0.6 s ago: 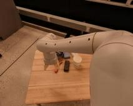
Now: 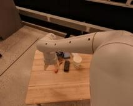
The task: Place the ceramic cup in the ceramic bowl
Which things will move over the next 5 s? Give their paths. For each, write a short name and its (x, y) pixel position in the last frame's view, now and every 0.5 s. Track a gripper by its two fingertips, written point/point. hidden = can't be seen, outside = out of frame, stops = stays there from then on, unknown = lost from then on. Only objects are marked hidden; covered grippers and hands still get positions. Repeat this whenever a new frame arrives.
robot's right gripper: (46, 70)/(59, 68) (46, 70)/(59, 68) (46, 70)/(59, 68) (46, 69)/(59, 68) (48, 60)/(60, 57) (53, 56)/(64, 52) (55, 55)/(66, 52) (63, 59)/(74, 58) (66, 57)/(78, 57) (67, 59)/(77, 57) (67, 60)/(78, 58)

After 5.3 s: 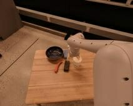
white ceramic cup: (77, 61) (77, 61) (79, 58) (78, 54) (66, 47) (58, 44) (55, 46) (55, 50) (55, 52) stops
robot's right gripper: (68, 61)/(78, 59) (69, 63)/(76, 62) (75, 60)/(76, 60) (72, 51)/(73, 51) (58, 45)/(59, 45) (52, 46)/(53, 45) (51, 49)/(51, 49) (52, 54)/(52, 53) (53, 54)/(54, 53) (51, 55)/(56, 52) (49, 56)/(58, 50)

